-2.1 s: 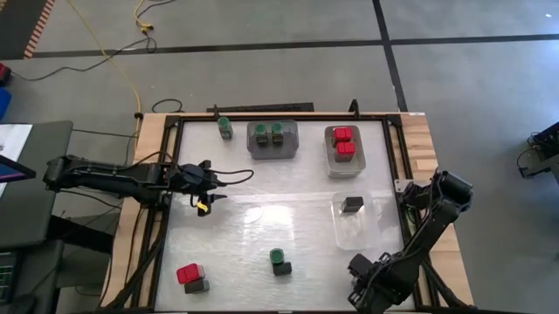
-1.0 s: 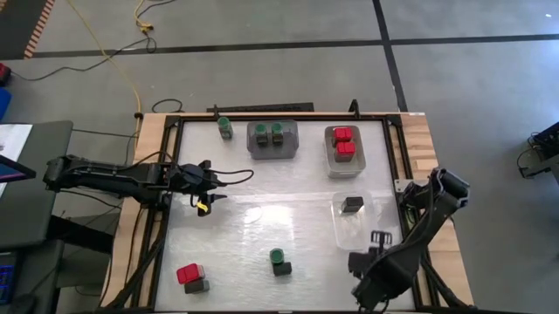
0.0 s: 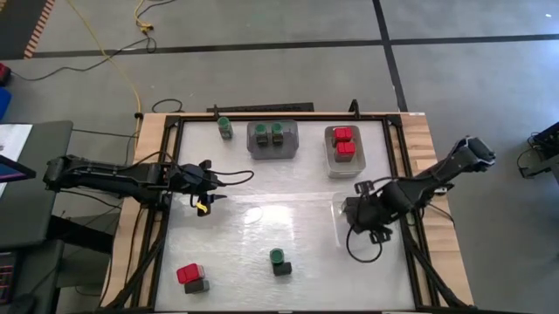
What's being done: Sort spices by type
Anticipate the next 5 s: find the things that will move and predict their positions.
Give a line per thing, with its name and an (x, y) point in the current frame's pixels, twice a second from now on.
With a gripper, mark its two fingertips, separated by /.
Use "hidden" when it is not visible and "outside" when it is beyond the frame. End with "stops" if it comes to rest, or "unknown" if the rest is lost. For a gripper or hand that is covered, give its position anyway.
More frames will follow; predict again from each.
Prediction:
robot's right gripper: (365, 222)/(362, 213) (357, 221)/(355, 213) (358, 223)/(356, 214) (356, 221)/(354, 212) (358, 221)/(356, 211) (357, 221)/(355, 211) (357, 222)/(355, 210) (357, 221)/(355, 208) (339, 202)/(343, 189) (311, 191)/(320, 180) (309, 195)/(318, 184)

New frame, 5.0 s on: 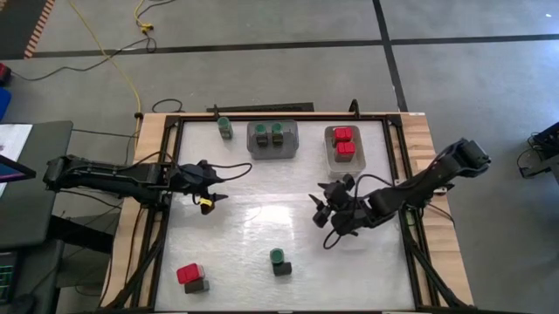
red-lidded spice tin: (190, 274) (190, 274) (190, 274) (190, 274) (194, 271) (201, 268) (211, 265) (210, 265) hidden hidden hidden
robot's left gripper: (226, 181)/(228, 195) (215, 192)/(218, 206) (181, 212)/(189, 225) (164, 243)/(171, 258) (164, 264)/(170, 280) (188, 246)/(194, 261) (192, 234)/(195, 251) (207, 241)/(203, 260) (212, 252)/(206, 269) (214, 256)/(208, 274) (213, 256)/(207, 274)

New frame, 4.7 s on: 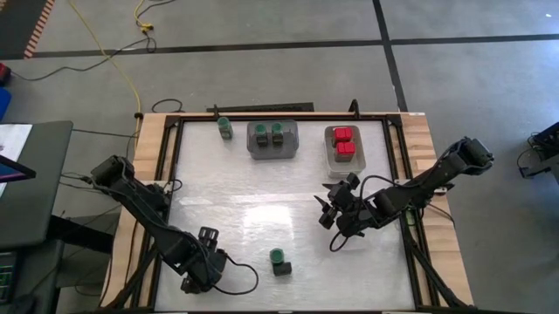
red-lidded spice tin: hidden hidden hidden hidden (272, 191) (290, 183) (296, 179) (291, 179) (289, 180) stops
robot's left gripper: (213, 256)/(207, 273) (213, 255)/(206, 273) (223, 243)/(218, 256) (242, 203)/(241, 215) (269, 173)/(269, 186) (290, 166)/(289, 179) (292, 170)/(292, 181) (285, 172)/(286, 183) (286, 171)/(288, 183) (286, 170)/(288, 184) (272, 161)/(273, 176)
robot's right gripper: (315, 196)/(323, 184) (315, 196)/(323, 184) (316, 197)/(324, 186) (330, 195)/(339, 185) (339, 193)/(348, 183) stops

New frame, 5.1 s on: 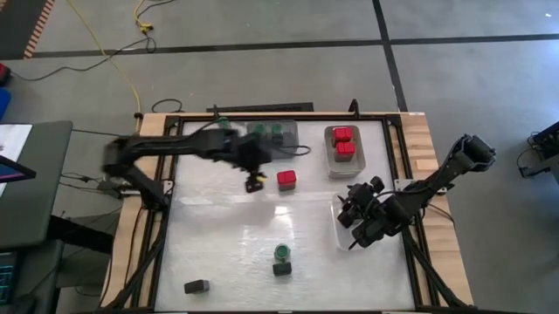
robot's left gripper: (264, 161)/(267, 176) (233, 177)/(236, 191) (226, 180)/(228, 194) (224, 181)/(226, 195) stops
robot's right gripper: (338, 195)/(348, 185) (335, 189)/(346, 179) (330, 187)/(343, 177) (328, 184)/(340, 175) (300, 176)/(305, 161) (292, 173)/(292, 157) (286, 181)/(283, 167) (289, 183)/(287, 169) (289, 183)/(287, 168) (289, 183)/(287, 169) (290, 187)/(289, 173)

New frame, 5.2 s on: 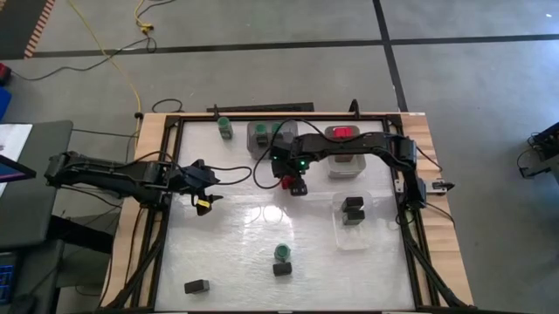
robot's left gripper: (221, 181)/(223, 196) (221, 182)/(223, 196) (221, 182)/(223, 196) (222, 177)/(226, 192) (219, 167)/(228, 185) (241, 161)/(255, 170) (271, 167)/(290, 171) (282, 169)/(302, 170) (278, 171)/(299, 170) (279, 176)/(299, 177) (281, 177)/(301, 178)
robot's right gripper: (291, 186)/(289, 173) (288, 178)/(287, 163) (302, 180)/(307, 166) (314, 190)/(322, 177) (317, 193)/(326, 181) (321, 194)/(331, 181) (333, 196)/(344, 184) (339, 215)/(348, 202) (340, 222)/(349, 209) stops

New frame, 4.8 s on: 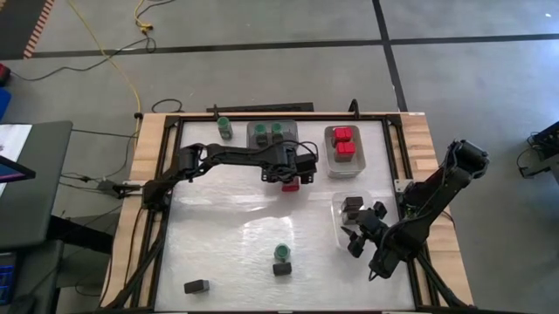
red-lidded spice tin: (290, 180) (289, 179) (287, 182) (262, 187) (259, 191) (261, 194) (263, 197) (266, 196) (268, 194) (271, 193) (277, 194)
robot's left gripper: (282, 177)/(302, 178) (280, 178)/(299, 179) (282, 185)/(297, 188) (246, 190)/(261, 196) (251, 192)/(265, 199) (254, 194)/(267, 203) (256, 197)/(268, 206) (262, 196)/(273, 205) (262, 194)/(273, 203) (265, 193)/(275, 202) (273, 195)/(283, 202)
robot's right gripper: (341, 226)/(350, 213) (342, 226)/(350, 213) (341, 225)/(350, 212) (341, 225)/(350, 212) (338, 223)/(348, 210) (311, 224)/(315, 208) (285, 203)/(288, 187) (282, 198)/(285, 182) stops

